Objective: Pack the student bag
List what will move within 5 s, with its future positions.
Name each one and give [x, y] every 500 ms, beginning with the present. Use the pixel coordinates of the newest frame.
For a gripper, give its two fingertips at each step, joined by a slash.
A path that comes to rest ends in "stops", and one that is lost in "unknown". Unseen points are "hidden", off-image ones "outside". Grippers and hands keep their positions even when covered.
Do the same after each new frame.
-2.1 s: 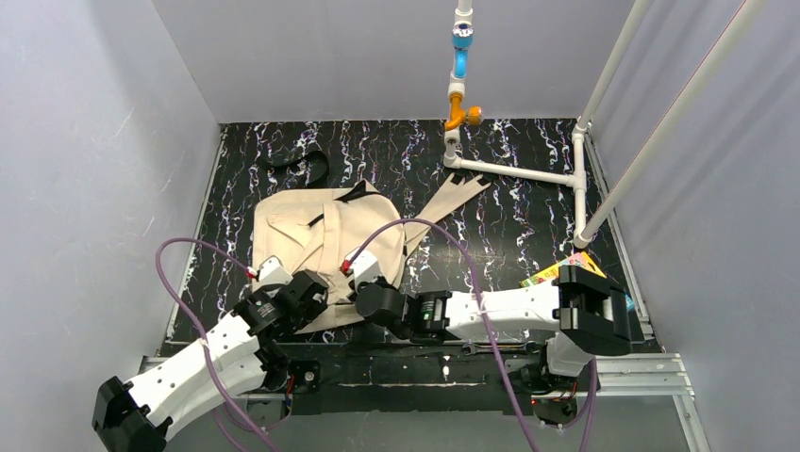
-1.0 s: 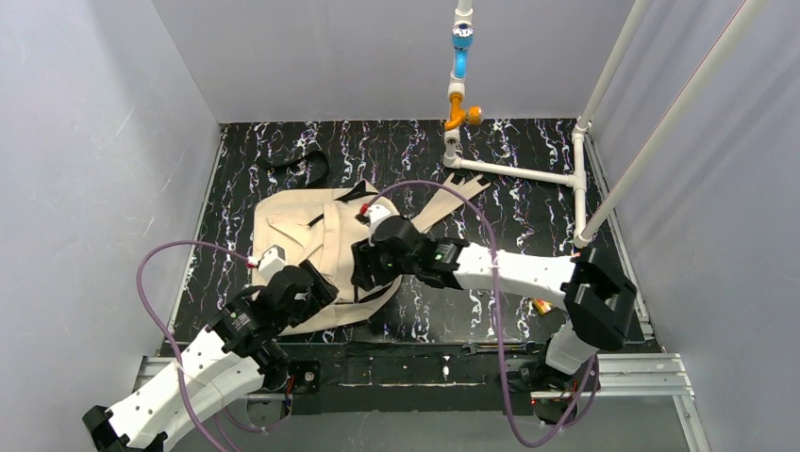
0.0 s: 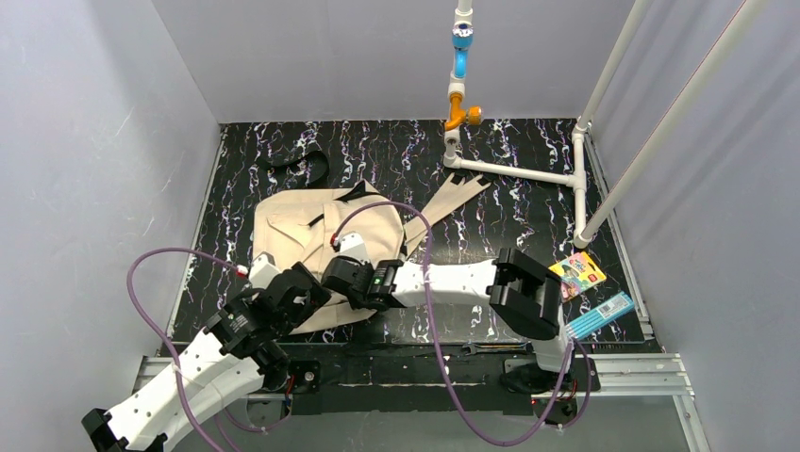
beige backpack: [329, 257] [329, 257] [331, 260] [331, 261] [331, 261] [331, 261] [332, 261] [332, 261] [334, 261] [340, 262] [345, 263]
robot's left gripper: [301, 312]/[327, 290] [318, 306]/[348, 289] [316, 315]/[340, 301] [320, 299]/[354, 287] [366, 268]/[401, 269] [380, 243]/[394, 249] [357, 246]/[360, 246] [355, 252]/[357, 251] [352, 257]/[355, 257] [388, 258]/[396, 258] [387, 261]/[418, 261]
robot's right gripper: [359, 292]/[359, 292] [357, 286]/[357, 286] [396, 263]/[396, 263] [402, 257]/[408, 254] [421, 241]/[430, 240] [426, 247]/[436, 247] [384, 249]/[405, 244] [368, 256]/[395, 246] [416, 253]/[416, 253] [420, 260]/[420, 260] [427, 259]/[427, 259]

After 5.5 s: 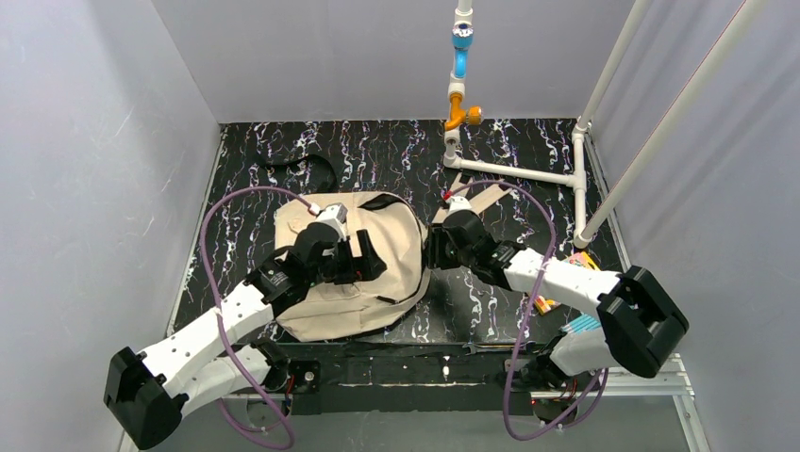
beige backpack: [351, 265] [351, 265] [352, 257] [352, 249] [351, 248] [350, 248] [349, 247] [344, 242] [336, 240] stops
robot's left gripper: [355, 267]/[385, 264] [327, 279]/[348, 273] [316, 260]/[337, 253] [317, 288]/[344, 269] [336, 329]/[350, 301] [340, 328]/[352, 301] [341, 319]/[348, 300] [327, 300]/[328, 298] [301, 294]/[302, 292] [317, 288]/[334, 272] [346, 278]/[368, 277]
robot's right gripper: [423, 256]/[435, 254] [420, 232]/[420, 232] [426, 234]/[441, 231] [371, 270]/[389, 253] [369, 301]/[377, 291] [366, 293]/[368, 291] [371, 294]/[371, 294] [388, 283]/[388, 283] [416, 246]/[416, 246] [404, 252]/[406, 252] [409, 287]/[426, 274]

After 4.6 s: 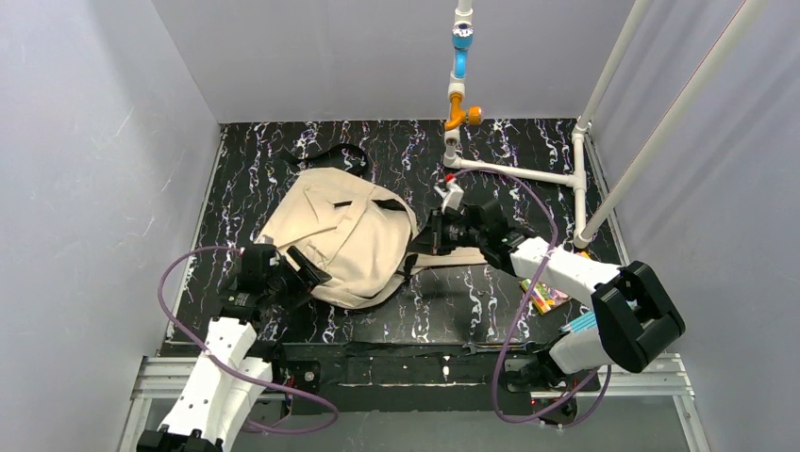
robot's left gripper: [312, 294]/[329, 276] [343, 277]/[364, 273] [367, 286]/[391, 295] [365, 275]/[393, 284] [375, 275]/[382, 277] [372, 281]/[375, 282] [359, 287]/[382, 296] [395, 250]/[409, 253] [394, 260]/[396, 261] [395, 267]/[397, 268] [384, 270]/[406, 276]
robot's right gripper: [407, 248]/[407, 248] [408, 286]/[424, 274] [398, 278]/[408, 270] [403, 276]/[403, 276] [408, 266]/[408, 266] [425, 231]/[425, 231] [422, 213]/[422, 213] [419, 219]/[419, 219] [419, 213]/[419, 213] [411, 212]/[411, 212] [435, 203]/[466, 197]

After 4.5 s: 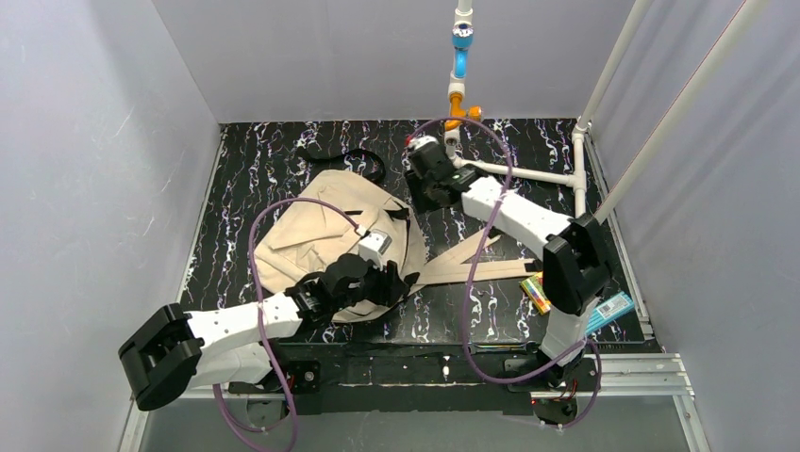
beige backpack: [340, 248] [340, 248] [340, 248] [340, 248] [342, 247] [346, 248] [351, 252] [354, 251] [361, 248] stops
robot's left gripper: [392, 278]/[407, 284] [375, 225]/[404, 224] [391, 219]/[406, 214] [399, 209]/[412, 204] [407, 208]/[409, 207] [405, 206]/[407, 205] [388, 194]/[389, 194] [384, 194]/[386, 194] [347, 197]/[371, 194] [318, 278]/[340, 268] [324, 293]/[342, 280]
robot's right gripper: [420, 206]/[439, 199] [423, 227]/[451, 224] [404, 227]/[427, 227] [405, 236]/[426, 236] [405, 242]/[419, 240] [428, 243]/[428, 243] [435, 246]/[435, 246] [435, 246]/[435, 246] [442, 233]/[442, 233] [395, 200]/[421, 187] [356, 221]/[366, 203]

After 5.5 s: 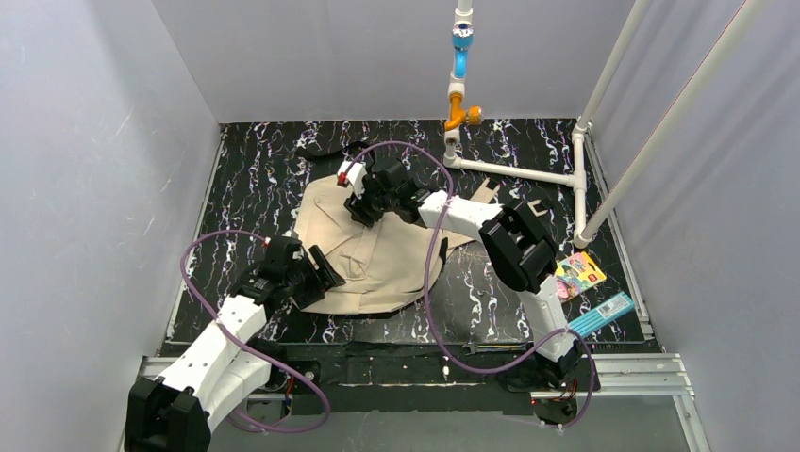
robot's left gripper: [323, 294]/[343, 280] [325, 293]/[344, 278] [329, 291]/[347, 275] [330, 292]/[347, 276] [331, 292]/[348, 276] [332, 292]/[348, 275] [334, 292]/[350, 274] [334, 248]/[356, 233] [344, 212]/[361, 197] [356, 201]/[364, 189] [355, 205]/[365, 193]
robot's right gripper: [353, 217]/[360, 201] [362, 205]/[362, 205] [348, 210]/[351, 206] [351, 216]/[357, 201] [356, 212]/[359, 207] [355, 208]/[355, 208] [348, 217]/[349, 216] [369, 204]/[387, 201] [377, 205]/[378, 204] stops

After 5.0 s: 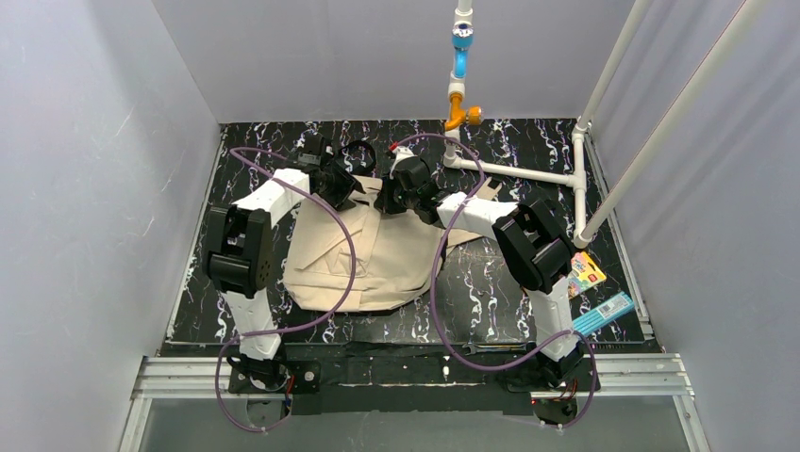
robot's left gripper: [355, 204]/[363, 193] [361, 202]/[367, 195] [362, 199]/[364, 198] [363, 222]/[365, 221] [354, 214]/[370, 200] [362, 205]/[369, 193] [354, 206]/[358, 198] [358, 207]/[362, 201] [362, 206]/[363, 204] [362, 209]/[363, 208] [364, 235]/[365, 233]

